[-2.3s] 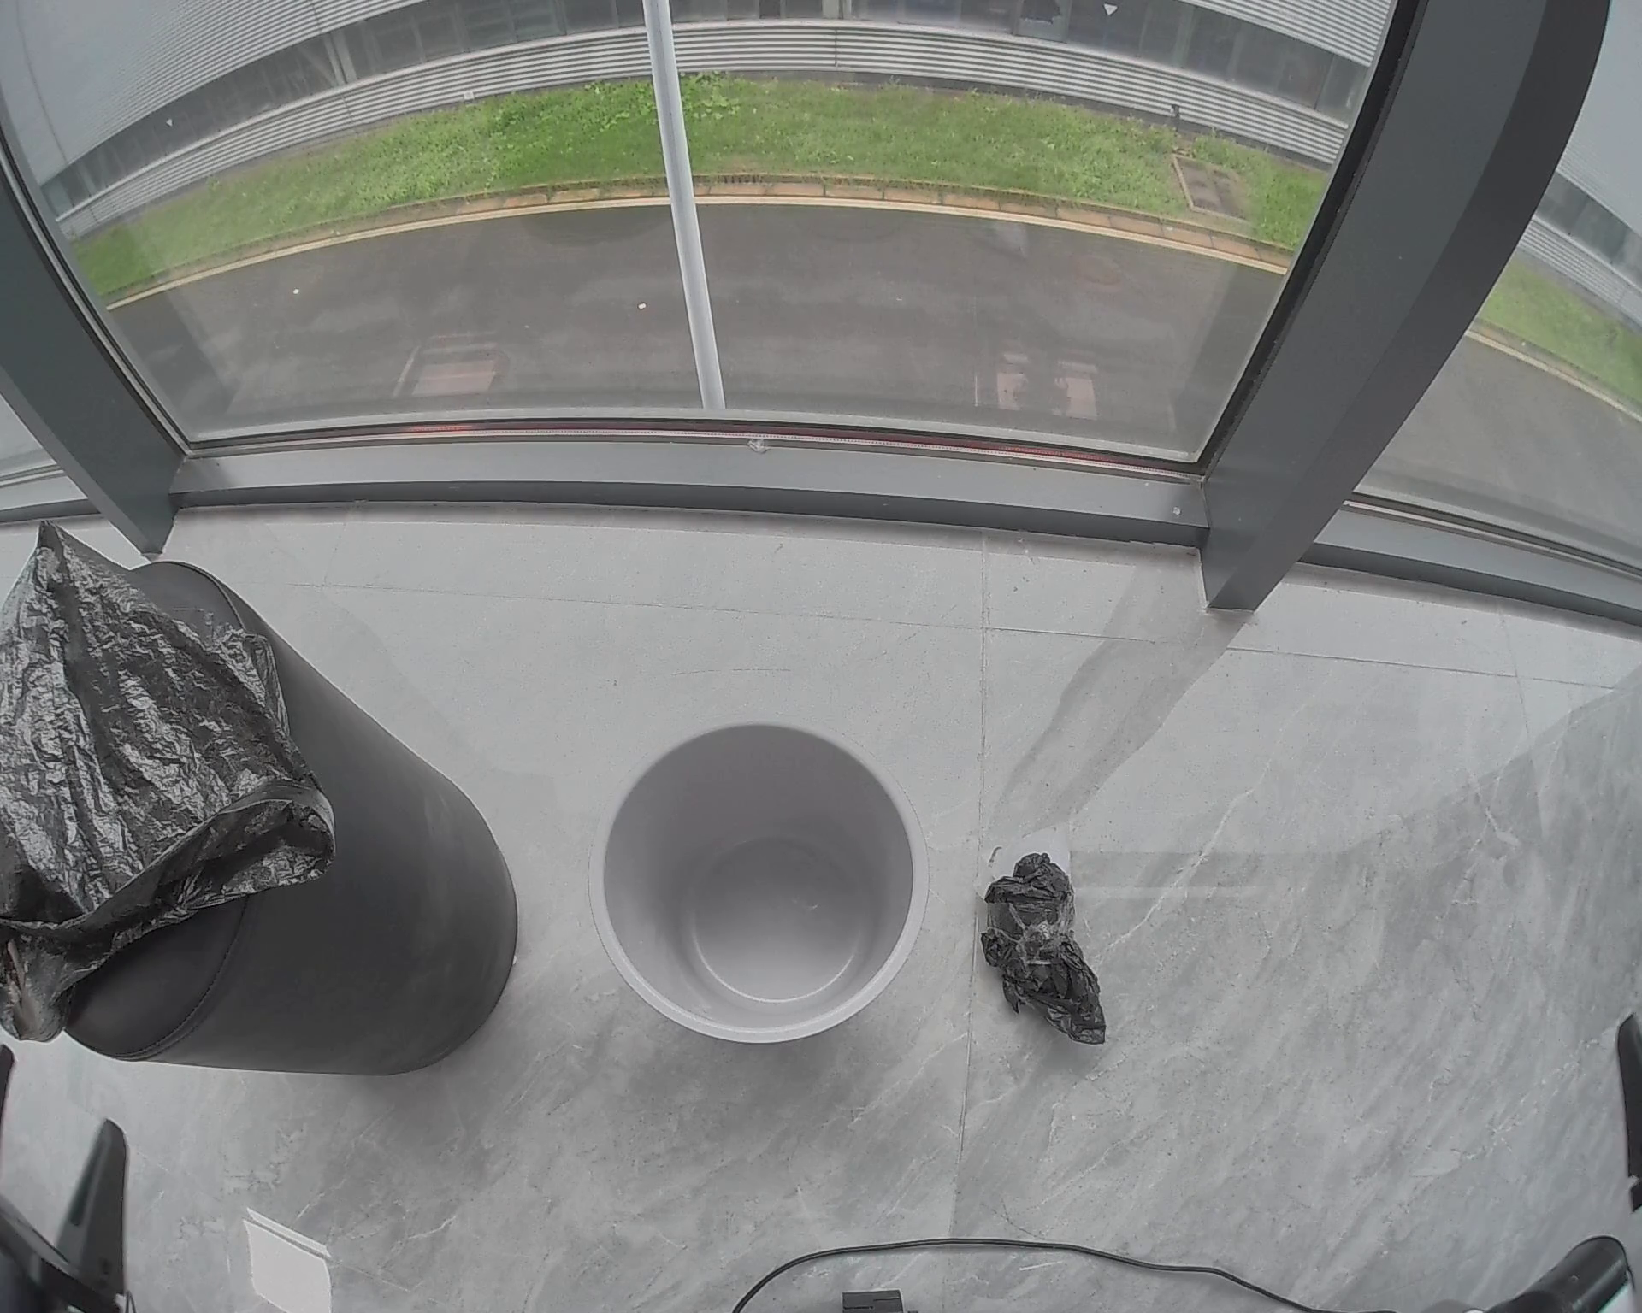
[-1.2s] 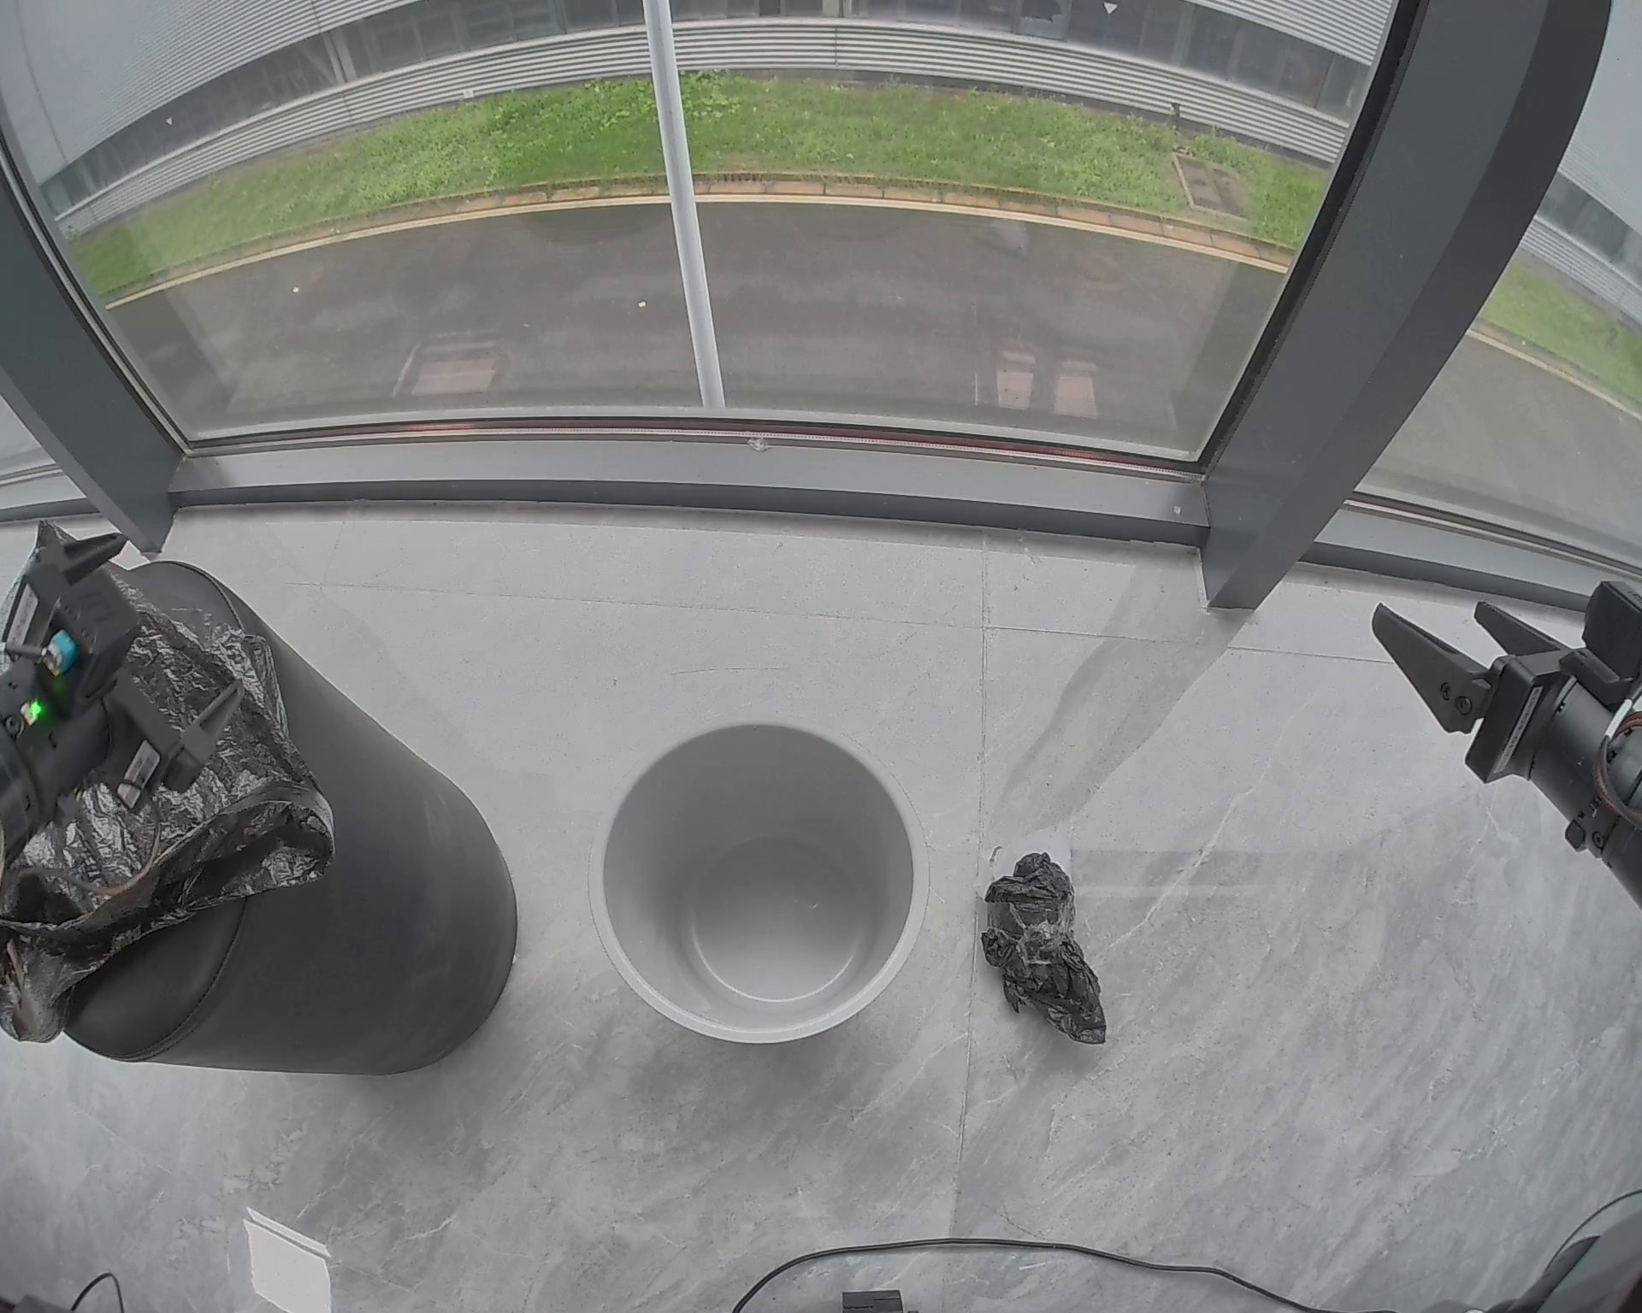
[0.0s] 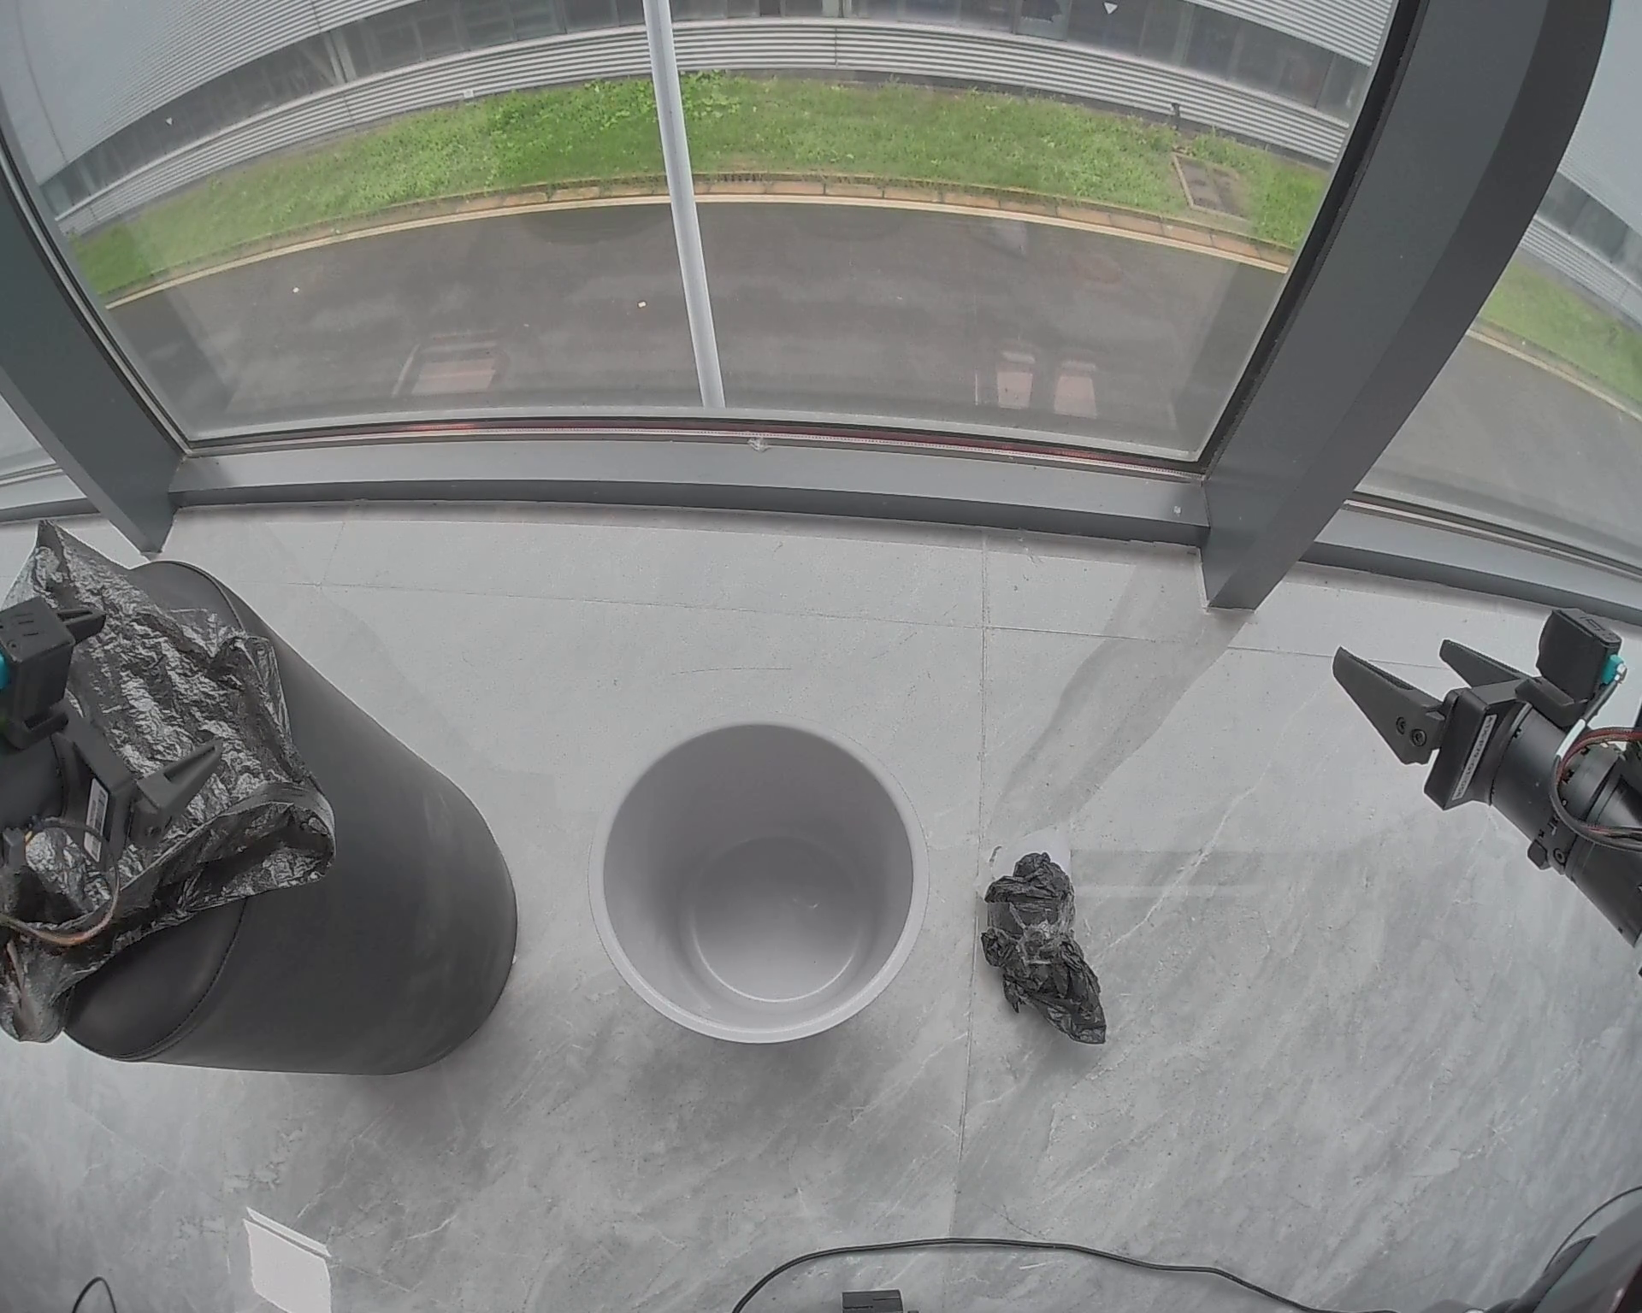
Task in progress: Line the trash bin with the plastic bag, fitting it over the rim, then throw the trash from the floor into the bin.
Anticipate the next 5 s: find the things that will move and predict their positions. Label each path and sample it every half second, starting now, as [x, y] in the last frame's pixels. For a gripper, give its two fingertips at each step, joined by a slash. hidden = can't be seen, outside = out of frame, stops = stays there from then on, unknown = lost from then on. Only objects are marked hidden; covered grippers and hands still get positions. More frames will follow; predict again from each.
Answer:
black plastic bin bag: [139, 769] [139, 769] [139, 769] [140, 769] [140, 767] [139, 765] [132, 764] [117, 755] [104, 733] [141, 714] [312, 759]
robot's left gripper: [112, 635]/[221, 754] [113, 642]/[224, 763] [130, 705]/[236, 832] [154, 694]/[258, 816] [178, 696]/[276, 816] [168, 655]/[263, 784] [171, 662]/[264, 793] [213, 726]/[218, 732] [161, 574]/[167, 578] [158, 502]/[161, 497] [337, 712]/[334, 701]
robot's right gripper: [1345, 660]/[1445, 653] [1342, 664]/[1442, 656] [1339, 668]/[1439, 660] [1331, 678]/[1431, 668] [1328, 678]/[1429, 669] [1329, 678]/[1430, 669] [1330, 676]/[1431, 667] [1331, 675]/[1432, 666] [1332, 676]/[1432, 667] [1329, 683]/[1430, 673] [1312, 711]/[1414, 694]

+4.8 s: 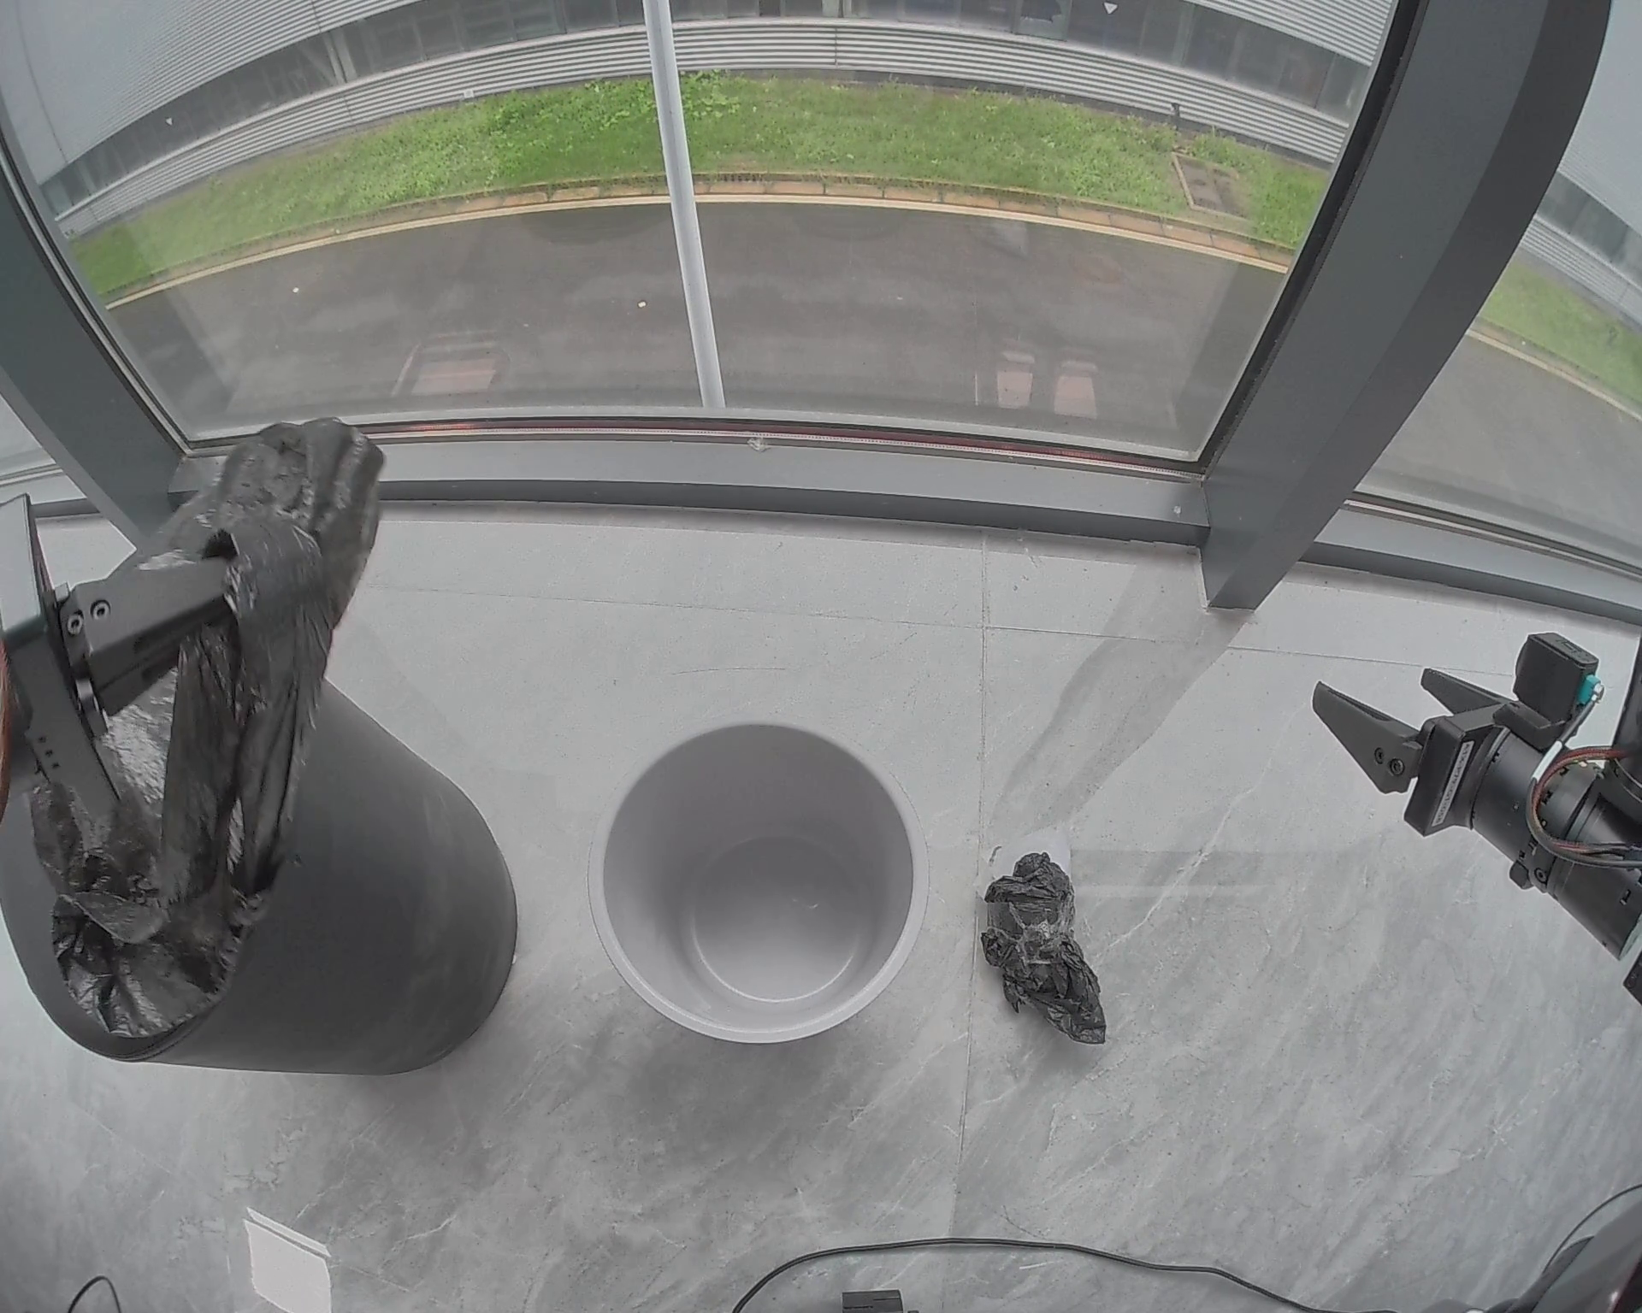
black plastic bin bag: [205, 721] [458, 769] [628, 633] [663, 545] [656, 565] [652, 577] [659, 584] [679, 645] [703, 770] [770, 852] [755, 841]
robot's left gripper: [275, 597]/[274, 589] [393, 708]/[388, 695] [549, 511]/[549, 498] [625, 419]/[626, 405] [628, 414]/[629, 401] [624, 422]/[624, 408] [624, 426]/[625, 412] [619, 437]/[620, 424] [591, 558]/[592, 547] [638, 719]/[639, 711] [674, 771]/[676, 765]
robot's right gripper: [1325, 694]/[1426, 682] [1219, 784]/[1327, 738] [1008, 843]/[1145, 767] [775, 967]/[945, 873] [710, 915]/[881, 832] [705, 900]/[865, 821] [749, 883]/[837, 842] [811, 896]/[819, 892] [862, 1016]/[869, 1011] [874, 1075]/[881, 1072] [892, 993]/[898, 992]

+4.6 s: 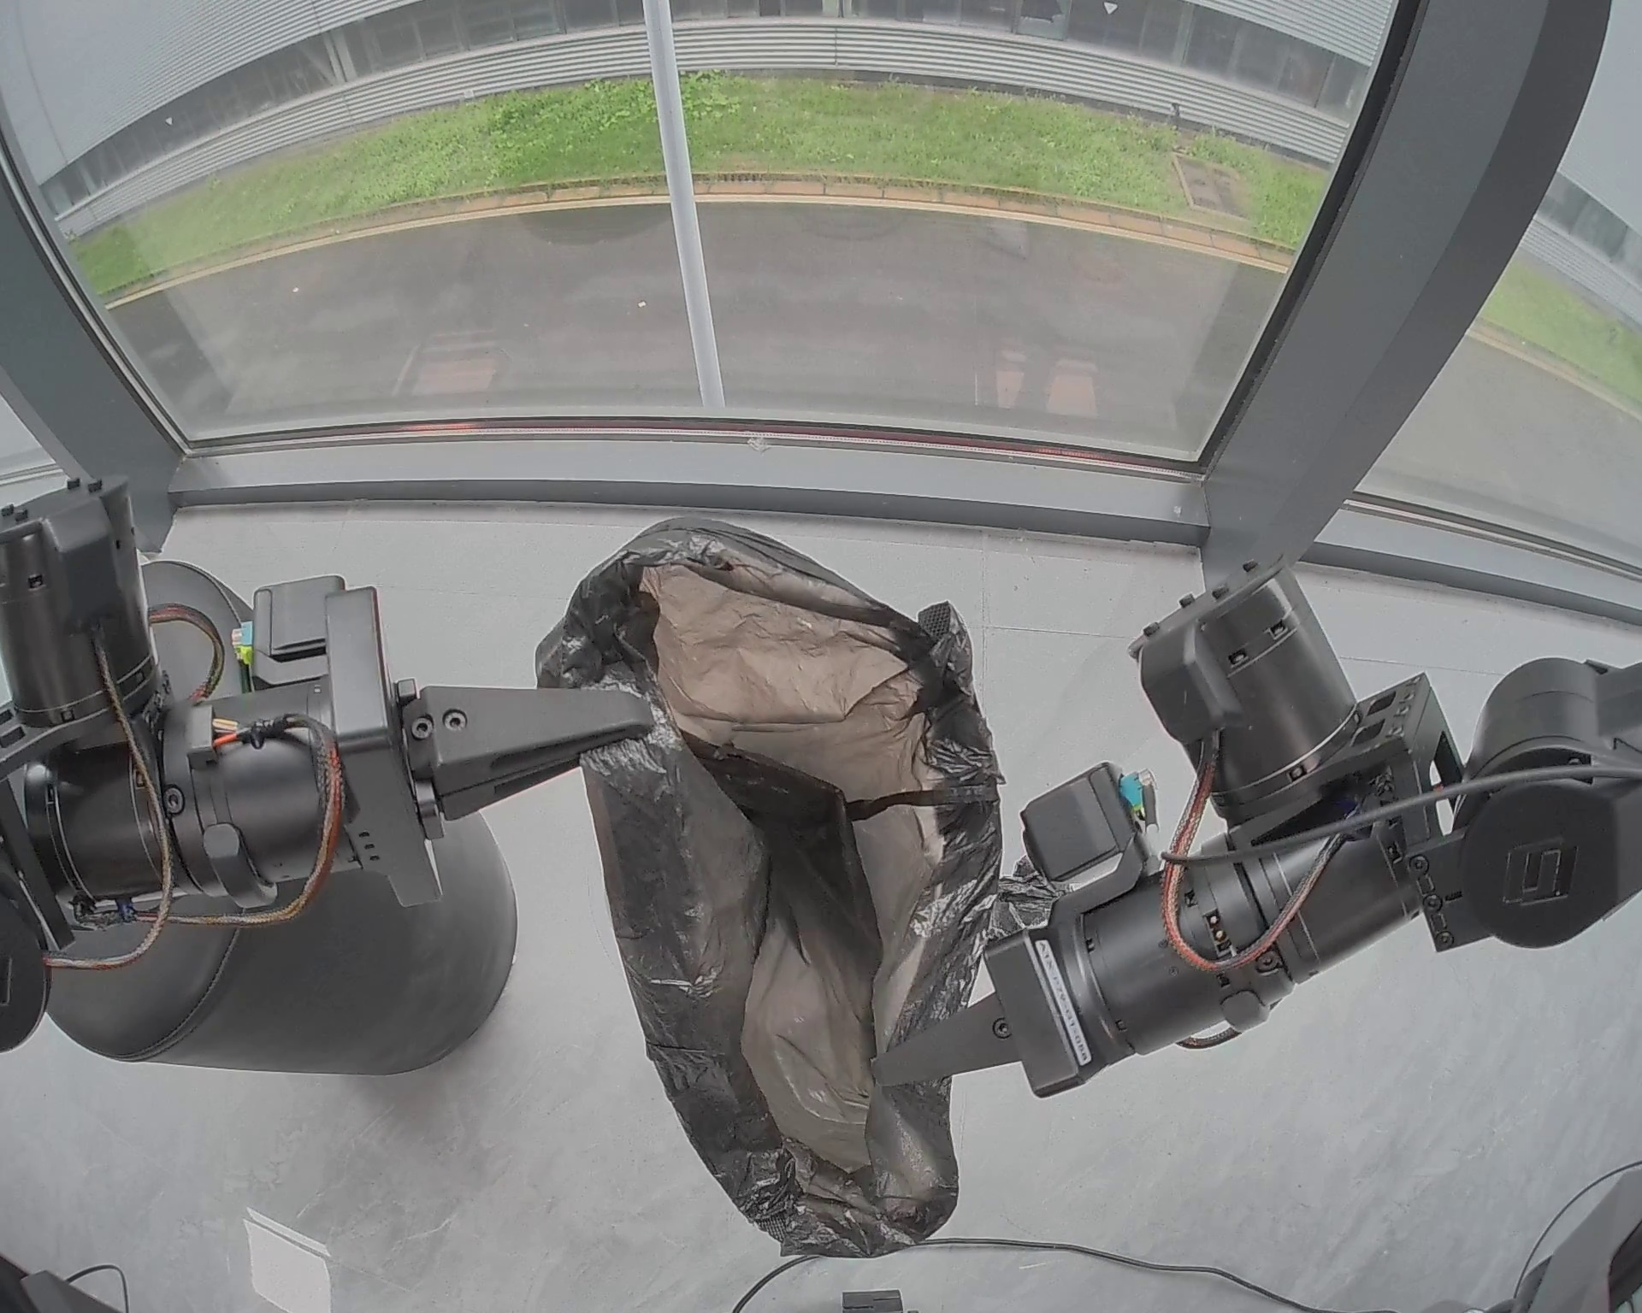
black plastic bin bag: [785, 867] [748, 834] [710, 802] [687, 801] [690, 832] [705, 844] [706, 848] [701, 849] [704, 854] [709, 861] [718, 870]
robot's left gripper: [651, 737]/[652, 730] [668, 767]/[670, 760] [622, 715]/[623, 709] [604, 673]/[605, 667] [613, 736]/[615, 730] [638, 736]/[640, 731] [637, 750]/[638, 745] [629, 751]/[630, 745] [626, 755]/[627, 749] [621, 768]/[622, 763] [622, 819]/[624, 815]
robot's right gripper: [882, 1070]/[888, 1068] [879, 967]/[885, 967] [778, 914]/[783, 914] [742, 885]/[747, 885] [800, 913]/[805, 913] [921, 918]/[926, 918] [889, 867]/[937, 865] [760, 798]/[901, 791] [721, 837]/[865, 819] [798, 840]/[940, 825] [855, 826]/[995, 819]

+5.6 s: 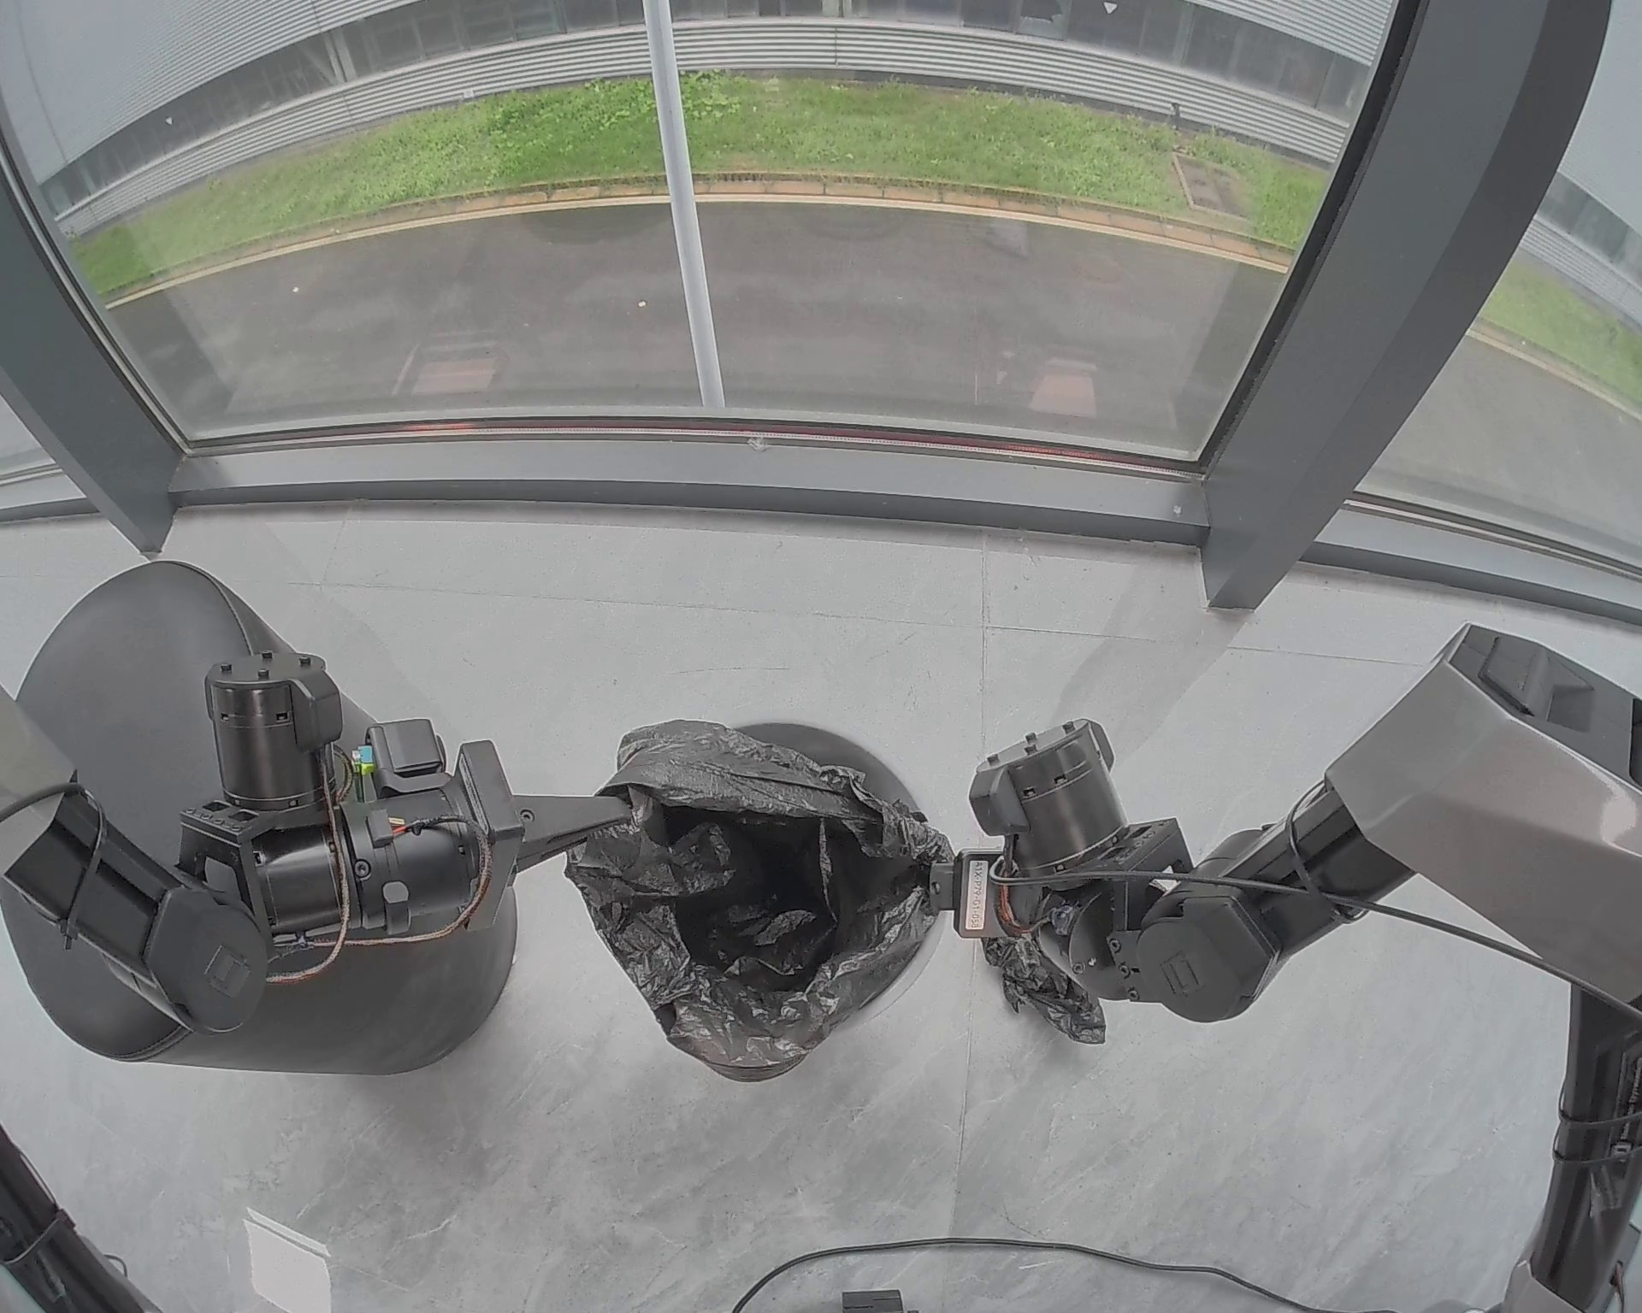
robot's left gripper: [627, 827]/[629, 823] [629, 830]/[631, 826] [638, 849]/[640, 845] [637, 858]/[640, 854] [638, 867]/[640, 863] [647, 883]/[649, 879] [651, 845]/[653, 842] [627, 815]/[631, 812] [637, 822]/[642, 822] [630, 798]/[636, 799] [624, 773]/[630, 774]
robot's right gripper: [945, 870]/[1077, 869] [944, 870]/[1078, 869] [946, 902]/[1082, 897] [970, 921]/[1107, 912] [995, 946]/[1132, 933] [1007, 964]/[1143, 951] [994, 924]/[1127, 919] [938, 832]/[1080, 824] [824, 834]/[973, 797] [790, 802]/[931, 759] [815, 763]/[951, 728]

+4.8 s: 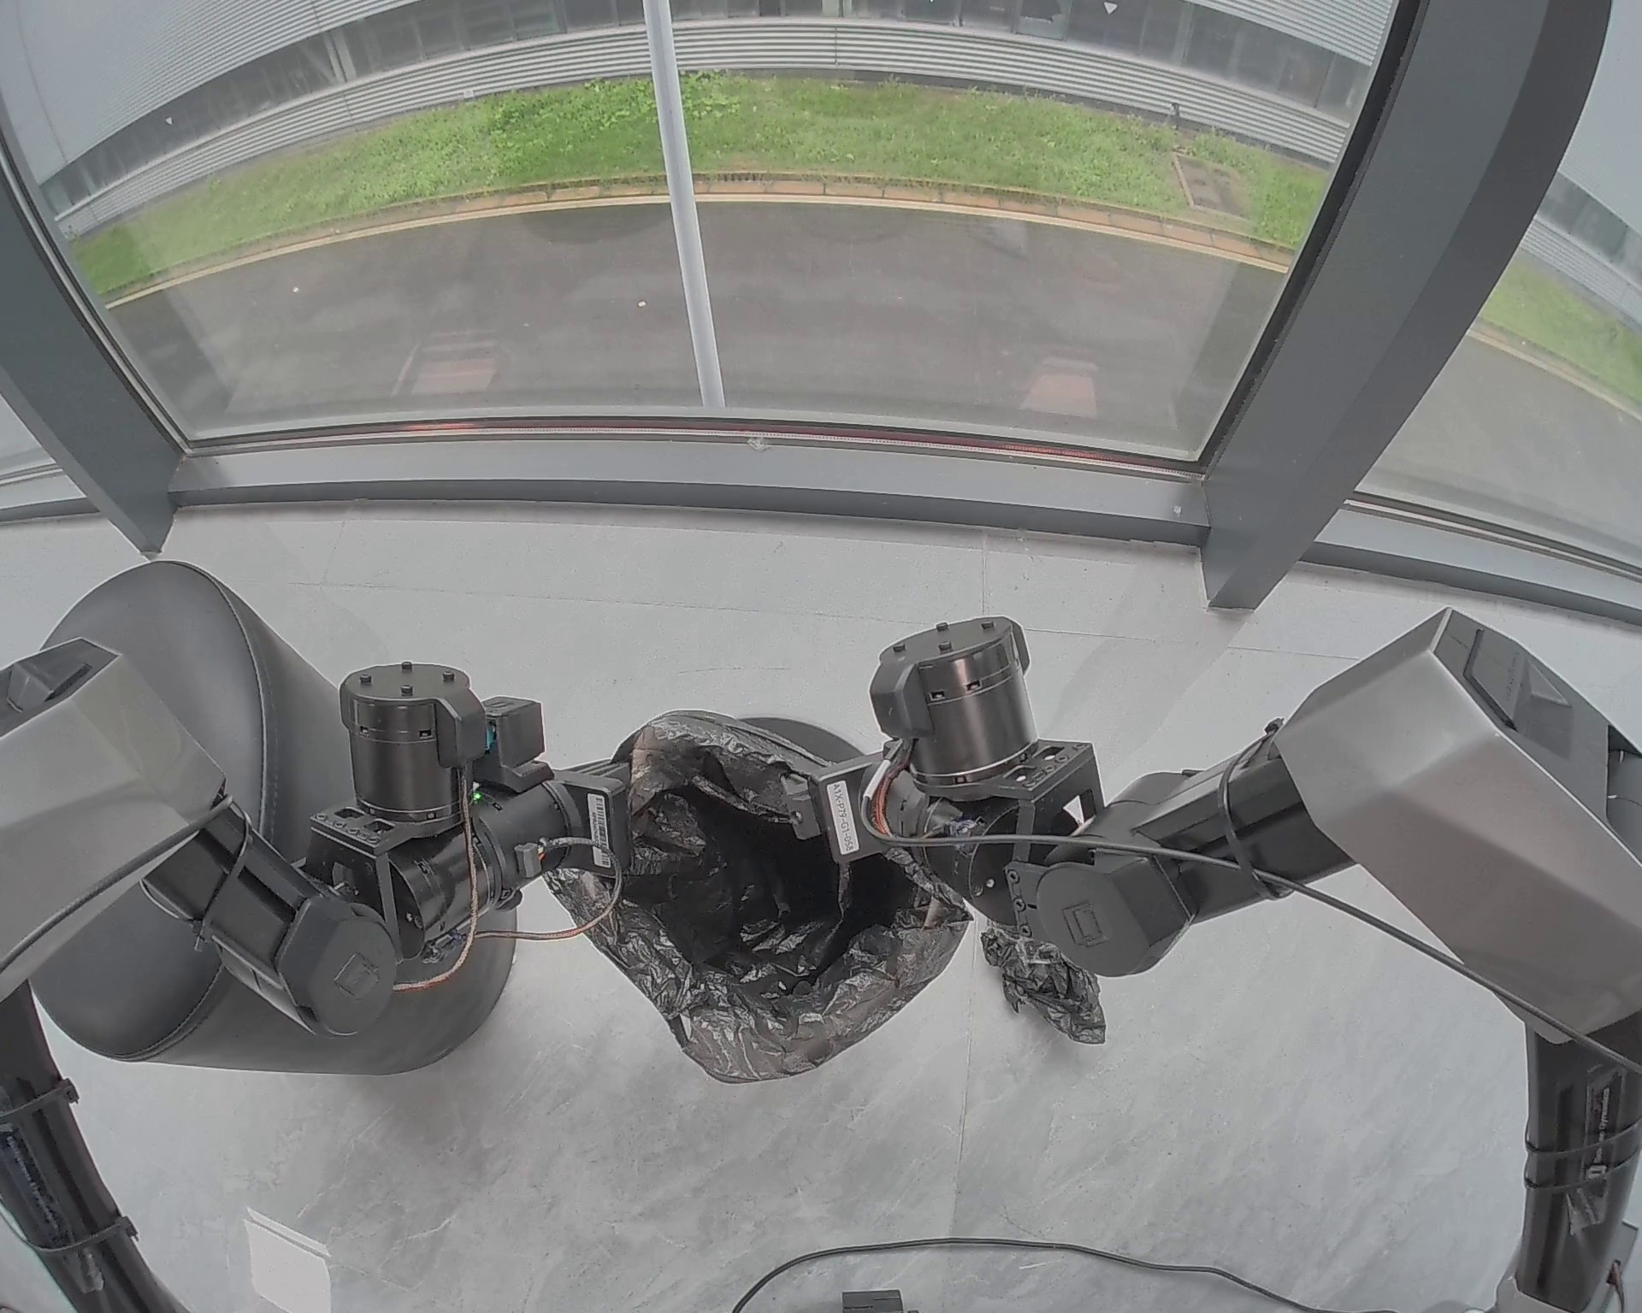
robot's left gripper: [625, 782]/[630, 783] [622, 752]/[627, 753] [628, 760]/[633, 761] [619, 770]/[624, 771] [568, 769]/[680, 784] [529, 757]/[643, 767] [477, 760]/[586, 763] [478, 787]/[583, 786] [446, 786]/[552, 774] [470, 818]/[581, 806] [460, 814]/[568, 793]
robot's right gripper: [796, 779]/[932, 739] [832, 748]/[967, 716] [836, 710]/[972, 682] [829, 703]/[963, 676] [826, 708]/[960, 681] [824, 706]/[959, 680] [821, 708]/[955, 682] [822, 709]/[956, 683] [782, 754]/[921, 727] [726, 770]/[863, 734] [678, 779]/[812, 742]

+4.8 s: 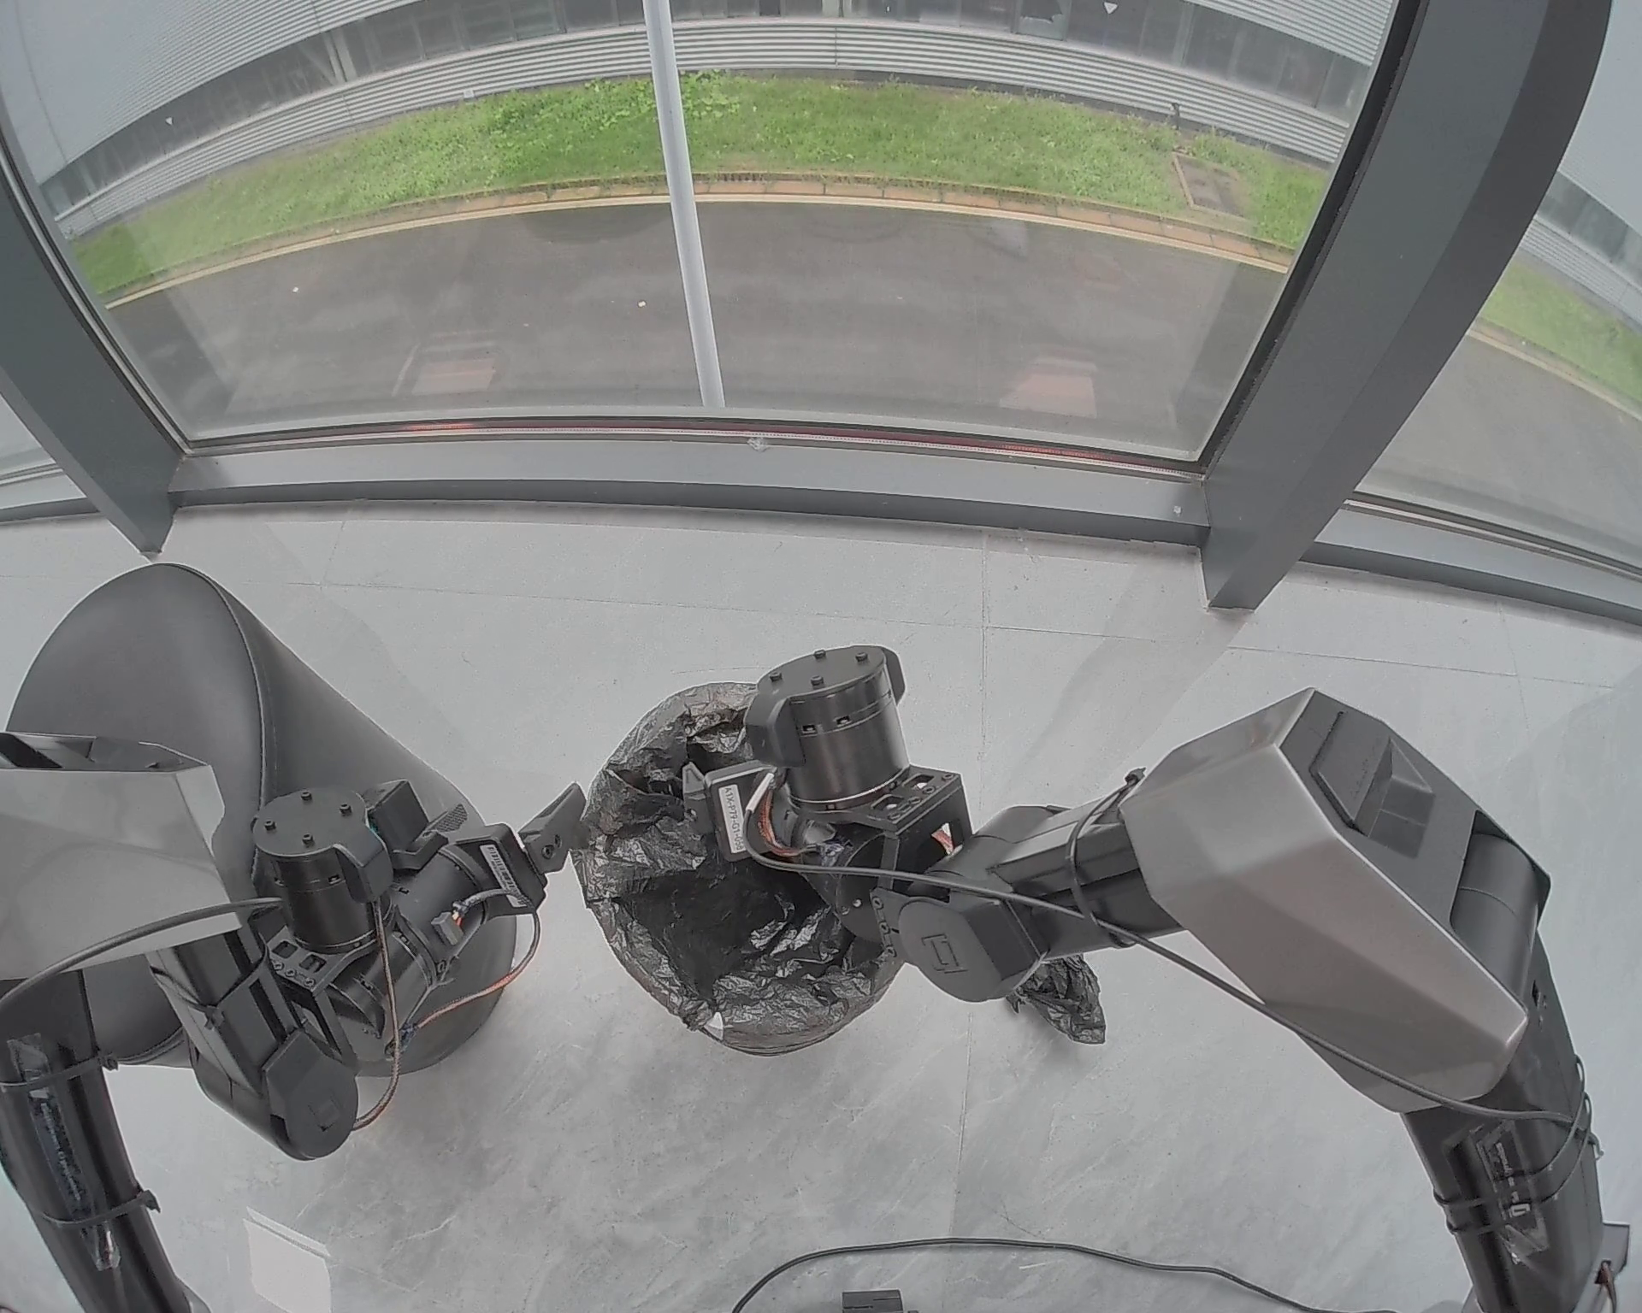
robot's left gripper: [472, 823]/[580, 804] [444, 808]/[551, 784] [435, 807]/[541, 781] [437, 811]/[543, 786] [438, 812]/[544, 788] [437, 811]/[543, 787] [436, 806]/[544, 780] [439, 811]/[548, 786] [487, 780]/[613, 780] [561, 730]/[696, 749] [608, 738]/[739, 780]
robot's right gripper: [698, 772]/[833, 737] [651, 784]/[782, 745] [679, 853]/[798, 811] [703, 845]/[821, 806] [658, 815]/[788, 777] [680, 841]/[817, 798] [812, 807]/[956, 774] [971, 822]/[1108, 796] [1000, 748]/[1132, 746] [1027, 721]/[1151, 730] [1049, 703]/[1169, 717]

